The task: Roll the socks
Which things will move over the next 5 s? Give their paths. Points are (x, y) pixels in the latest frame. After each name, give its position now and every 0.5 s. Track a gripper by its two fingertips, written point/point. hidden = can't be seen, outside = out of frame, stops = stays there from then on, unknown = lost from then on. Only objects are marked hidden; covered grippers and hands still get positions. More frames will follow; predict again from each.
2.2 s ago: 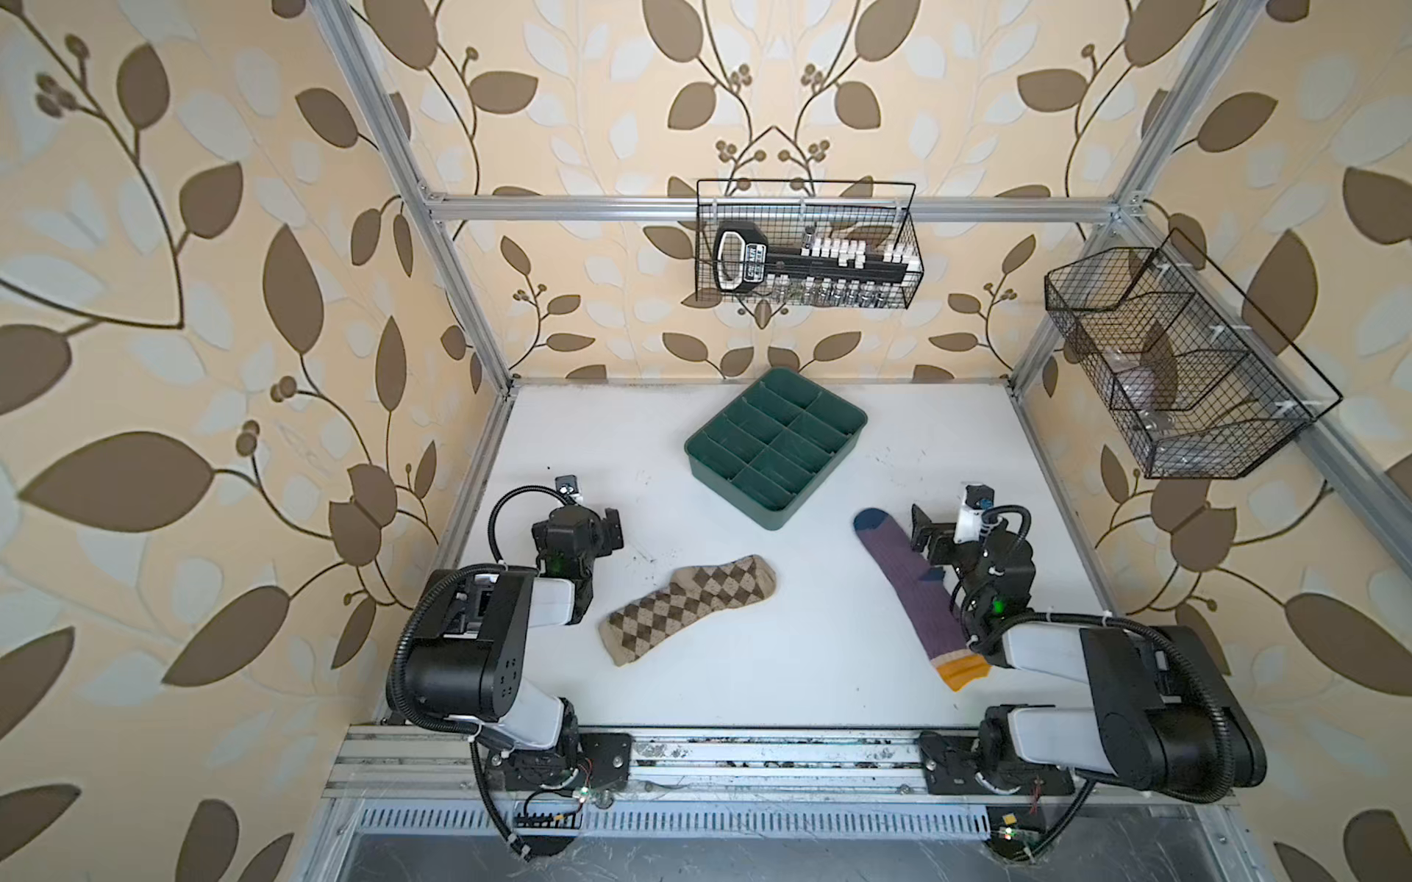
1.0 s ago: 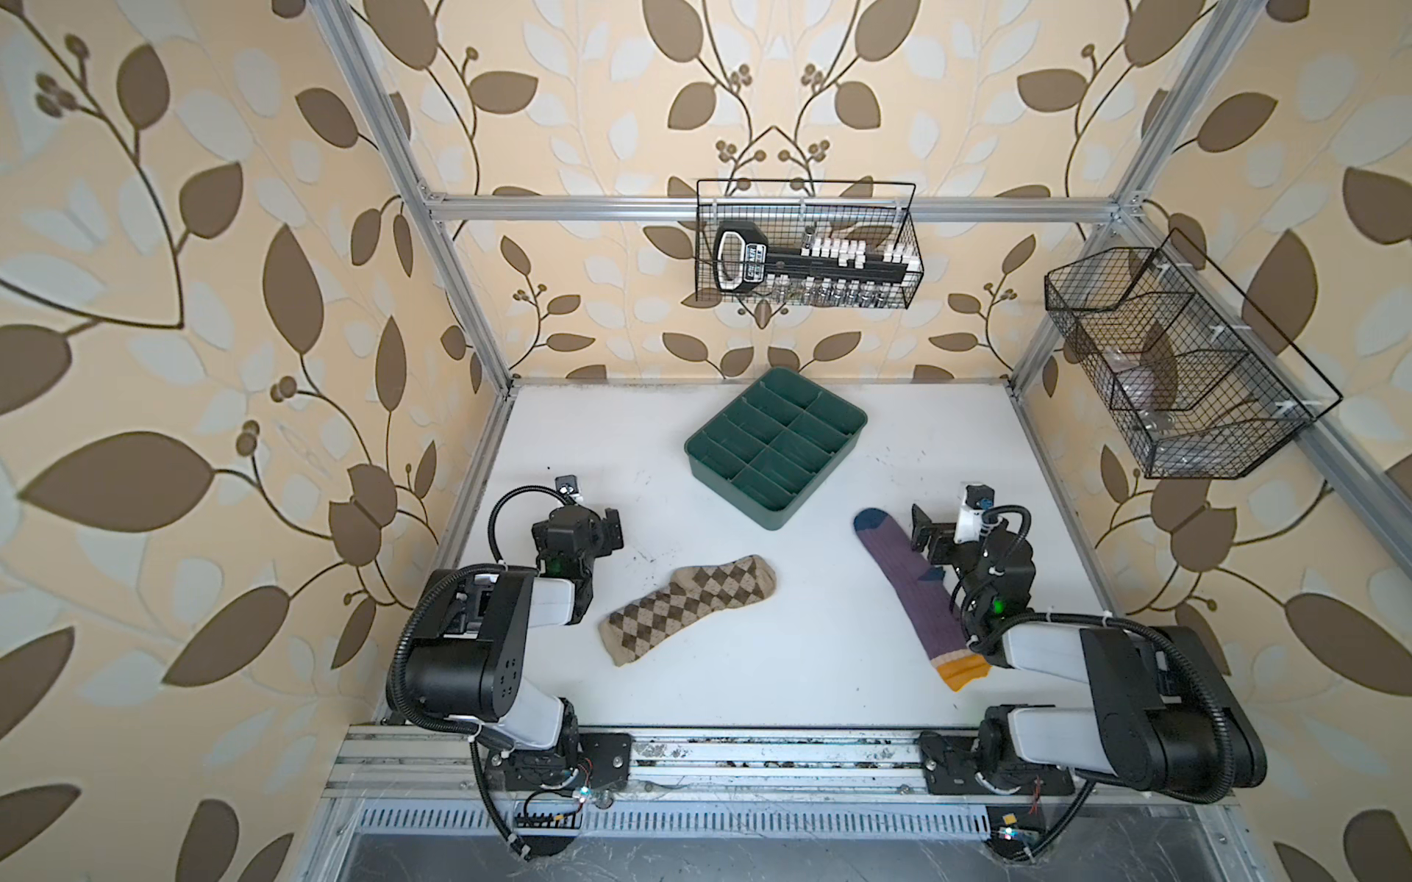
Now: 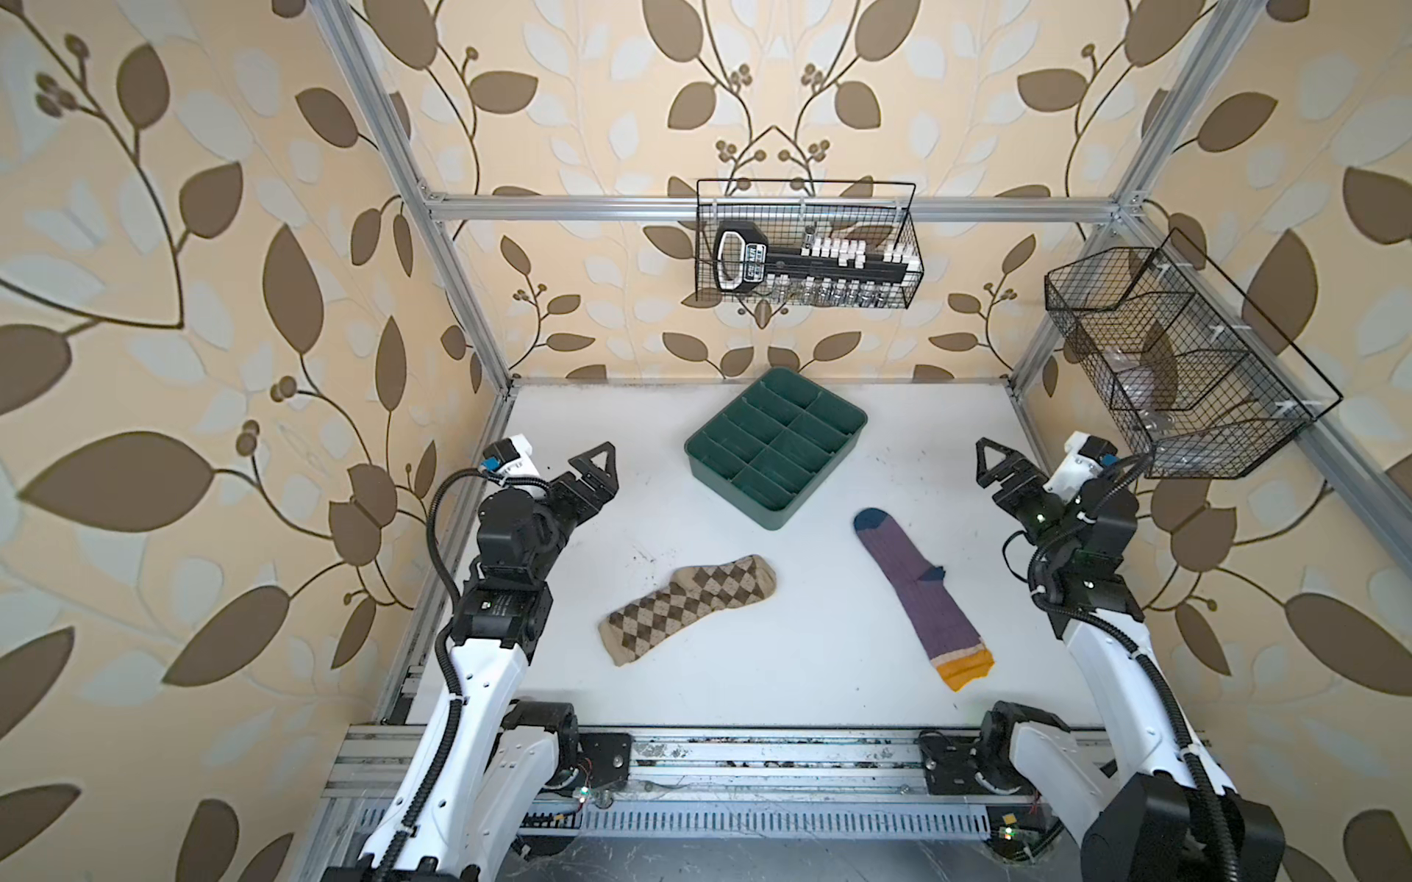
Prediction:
green divided tray: (774, 445) (774, 445) (773, 444) (765, 436) (763, 432) (763, 430) (753, 424) (720, 435) (685, 448) (661, 456) (660, 456)
robot's left gripper: (570, 471)/(606, 444) (578, 496)/(610, 457) (568, 546)/(632, 533) (559, 550)/(623, 544) stops
robot's right gripper: (981, 442)/(1015, 469) (946, 454)/(972, 483) (826, 476)/(873, 485) (789, 473)/(829, 476) (785, 461)/(831, 469) (772, 462)/(812, 468) (770, 458)/(790, 460) (744, 464)/(753, 463) (722, 463)/(731, 461) (708, 462)/(742, 452) (796, 533)/(836, 529)

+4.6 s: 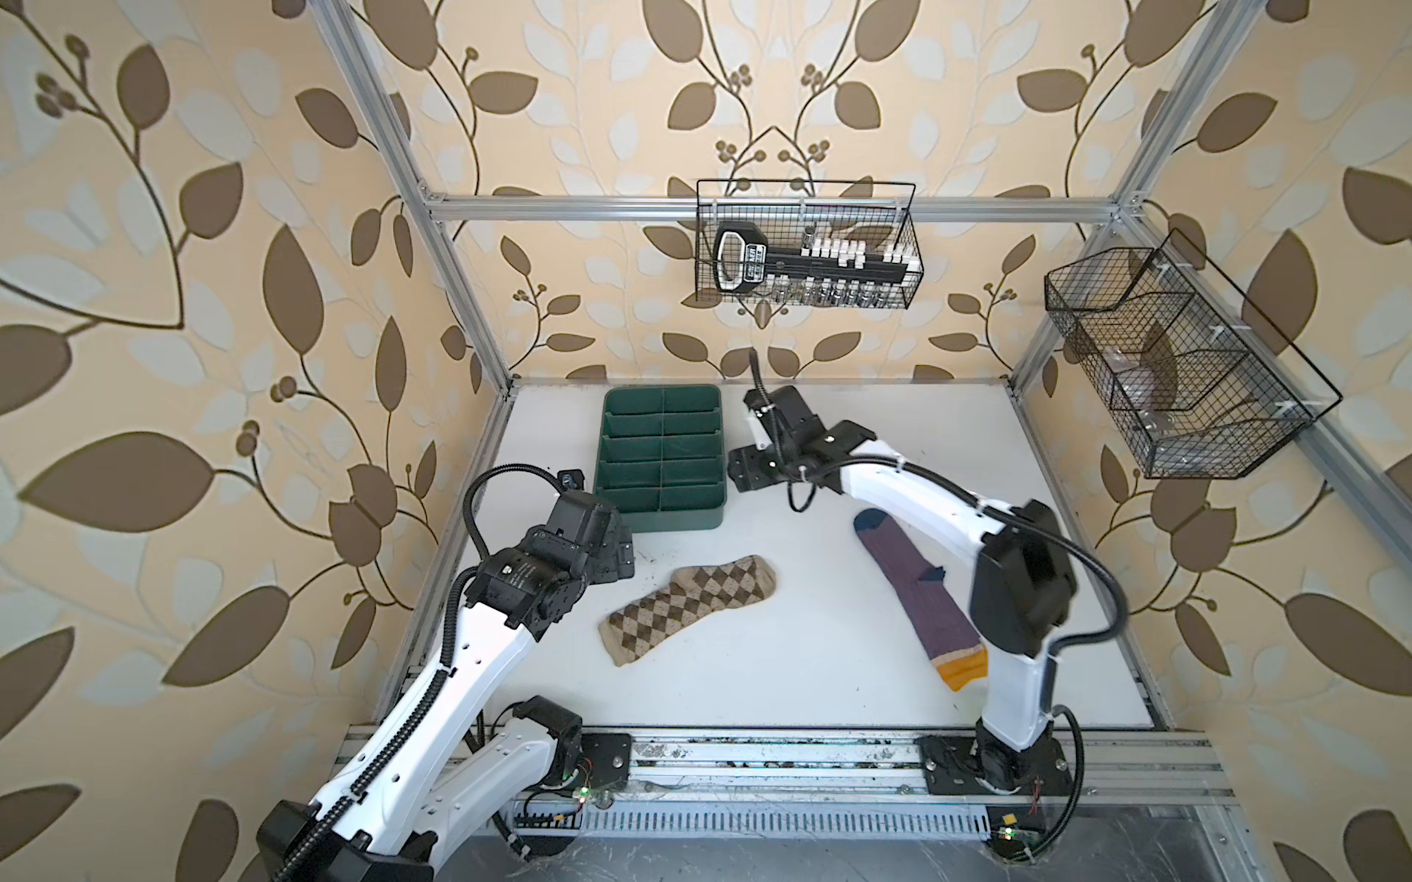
brown argyle sock: (684, 604) (684, 604) (684, 604) (691, 601) (713, 586) (738, 569) (748, 562) (748, 562) (748, 562) (757, 575) (766, 587)
robot's left gripper: (554, 549)/(619, 543) (554, 549)/(618, 542) (554, 549)/(619, 542) (555, 549)/(620, 542) (555, 549)/(619, 542) (555, 547)/(619, 540) (533, 547)/(600, 530) (525, 550)/(593, 535) (527, 549)/(596, 535) (577, 528)/(636, 538) (651, 569)/(675, 622)
robot's right gripper: (730, 470)/(768, 460) (794, 569)/(828, 565) (762, 584)/(791, 578) (769, 577)/(778, 575) (816, 540)/(826, 538) (777, 519)/(815, 497) (715, 632)/(735, 589) (673, 637)/(690, 601) (687, 620)/(699, 602) (721, 635)/(723, 632) (737, 654)/(739, 651)

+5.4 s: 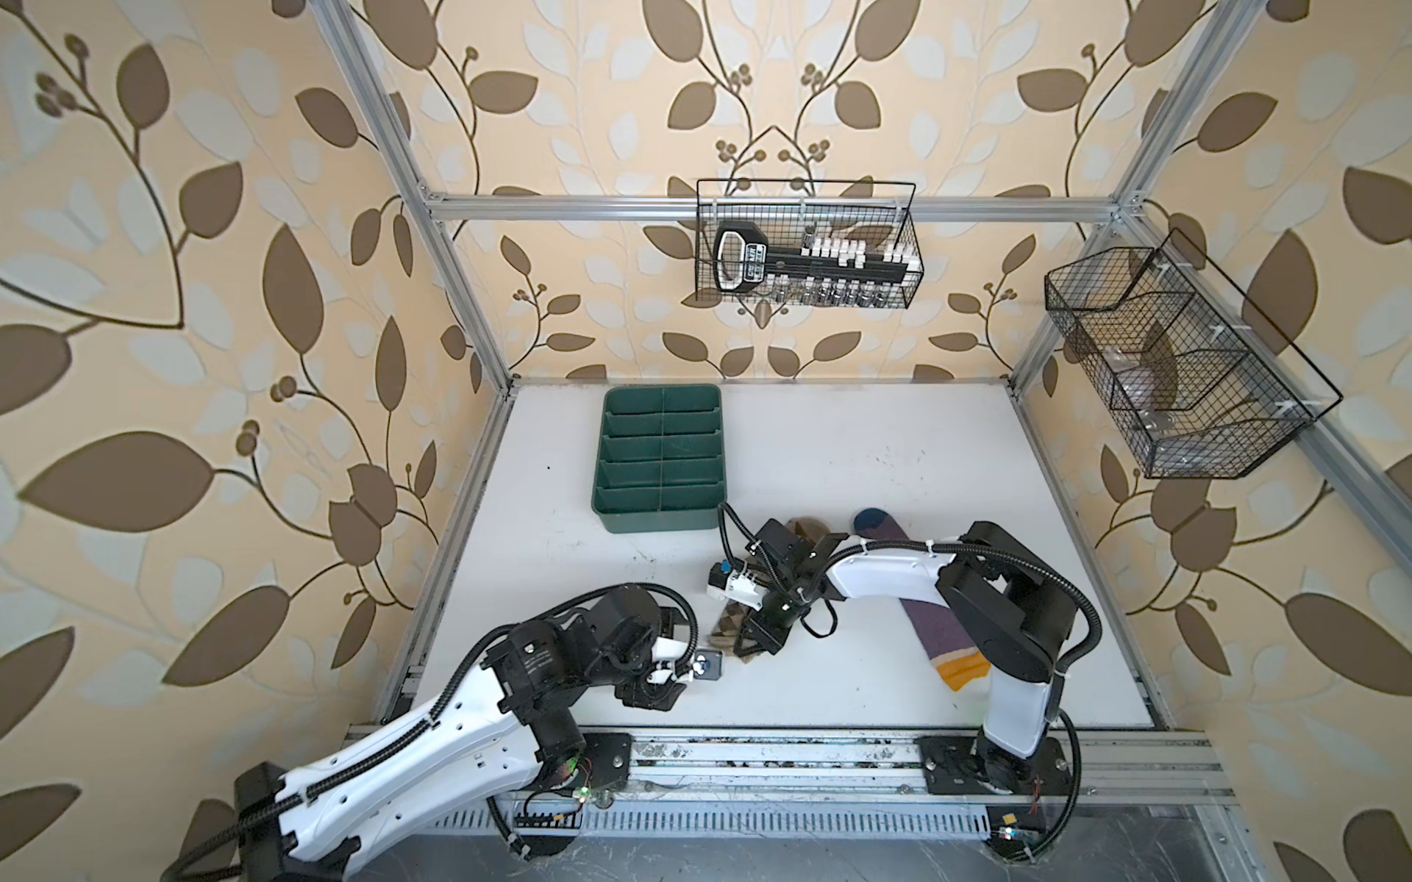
robot's left gripper: (686, 625)/(682, 682) (720, 627)/(712, 679) (730, 627)/(728, 654) (730, 621)/(728, 659) (732, 629)/(730, 650) (738, 639)/(738, 641) (754, 648)/(754, 651) stops
robot's right gripper: (739, 653)/(741, 650) (741, 652)/(743, 649) (742, 653)/(743, 649) (742, 654)/(744, 651) (744, 657)/(746, 653) (758, 647)/(769, 632) (854, 529)/(876, 523) (831, 588)/(848, 566) (797, 690)/(796, 659) (786, 662)/(785, 635) (781, 646)/(781, 632)

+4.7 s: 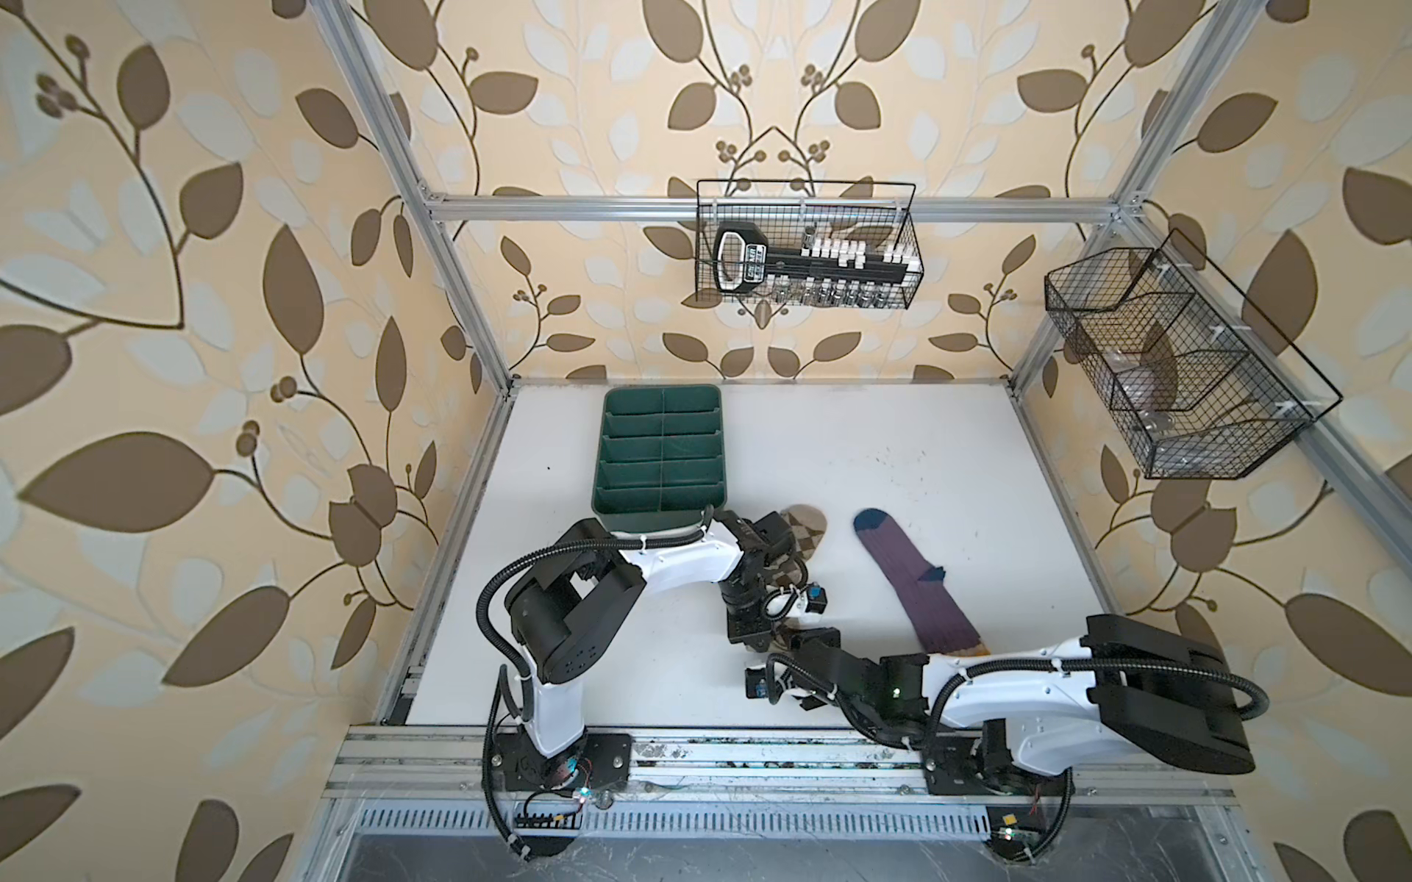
robot's left gripper: (764, 646)/(764, 648) (763, 645)/(763, 647) (747, 576)/(755, 615) (682, 540)/(696, 580) (753, 655)/(740, 688) (775, 642)/(771, 662) (772, 645)/(772, 646) stops
robot's right gripper: (785, 658)/(784, 632) (780, 643)/(780, 641) (782, 657)/(782, 654) (783, 658)/(782, 656) (784, 656)/(784, 655) (786, 658)/(786, 656) (791, 656)/(791, 648) (845, 522)/(855, 510) (824, 575)/(834, 550) (795, 685)/(787, 663) (784, 662)/(780, 645)

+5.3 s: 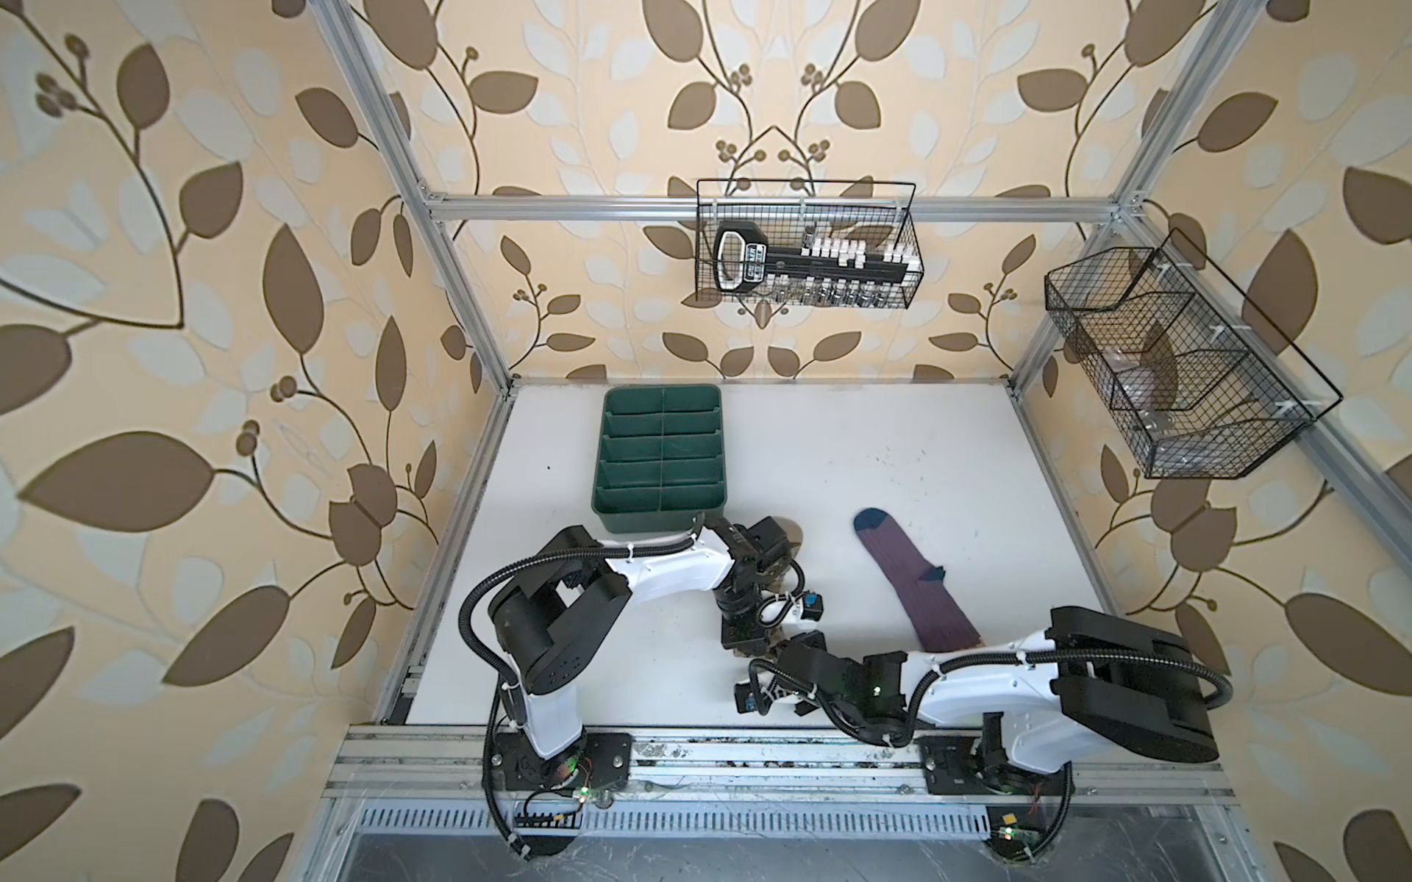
brown argyle sock: (768, 587) (767, 598) (766, 606) (768, 606) (771, 607) (780, 614) (789, 622) (786, 623) (781, 621) (773, 620) (763, 615)
robot's left gripper: (761, 649)/(761, 653) (726, 565)/(734, 596) (685, 558)/(696, 603) (746, 660)/(731, 695) (766, 649)/(764, 658) (760, 663)/(760, 665) (764, 682)/(763, 685) (769, 683)/(769, 686) (768, 684)/(769, 686) (765, 674)/(765, 681) (722, 561)/(731, 589)
robot's right gripper: (776, 655)/(775, 653) (784, 677)/(784, 675) (780, 677)/(780, 675) (785, 669)/(785, 667) (788, 668)/(788, 666) (805, 627)/(806, 610) (878, 528)/(900, 507) (807, 718)/(800, 690) (792, 693)/(785, 666) (780, 678)/(779, 675) (780, 688)/(779, 685)

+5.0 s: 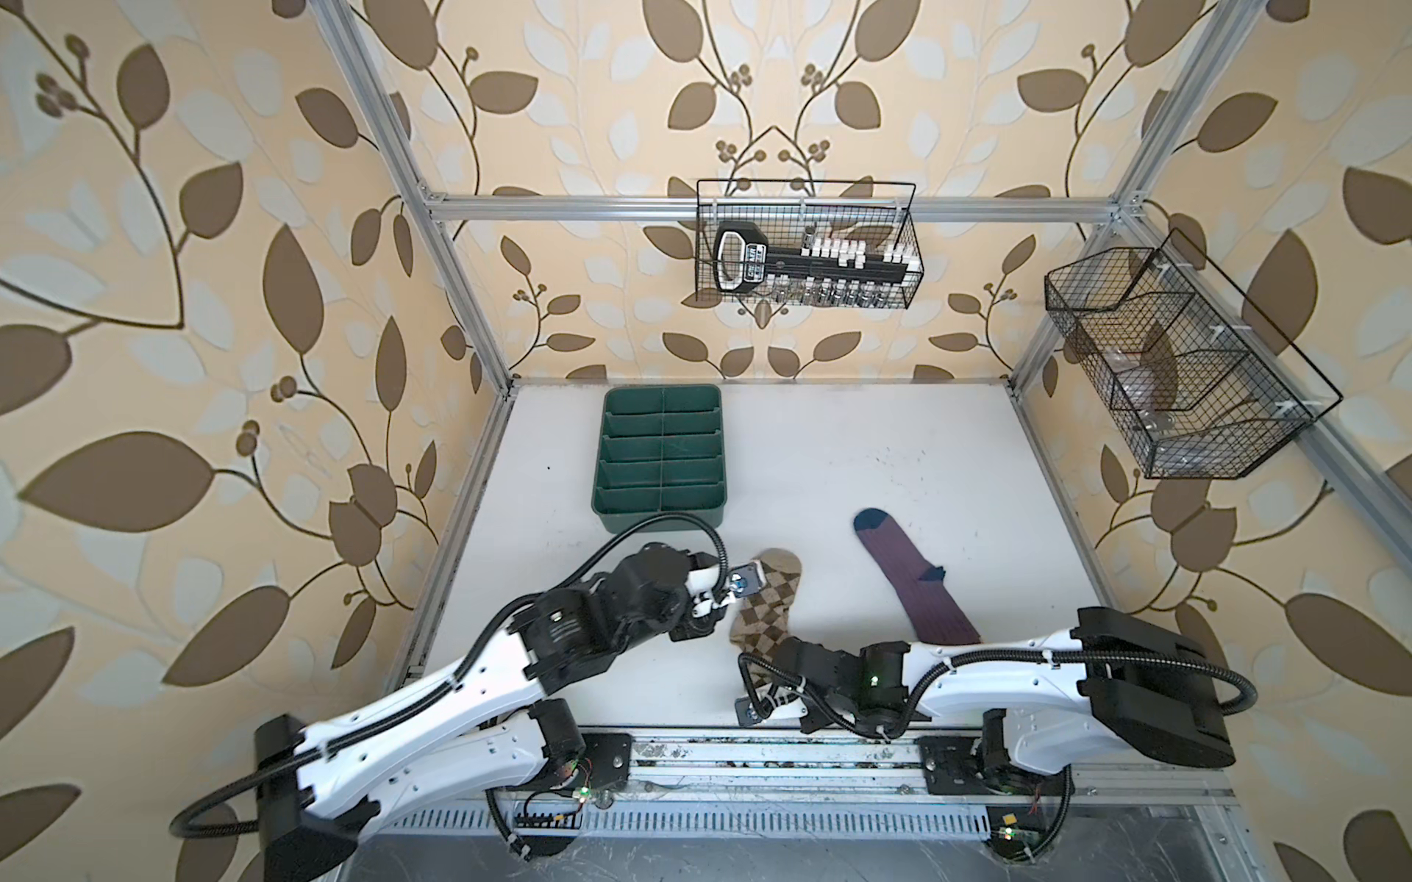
robot's left gripper: (723, 561)/(731, 589) (686, 564)/(693, 589) (741, 664)/(732, 694) (764, 670)/(760, 697) (768, 662)/(767, 669) (767, 668)/(767, 675) (760, 666)/(761, 671) (761, 664)/(762, 669) (762, 665)/(764, 670) (761, 662)/(762, 666) (730, 572)/(740, 603)
robot's right gripper: (780, 688)/(779, 685) (778, 682)/(777, 679) (784, 676)/(783, 674) (786, 676)/(786, 674) (791, 678)/(787, 661) (825, 550)/(854, 509) (872, 479)/(902, 467) (803, 653)/(812, 608) (792, 690)/(785, 655) (780, 664)/(779, 659) (778, 676)/(777, 672)

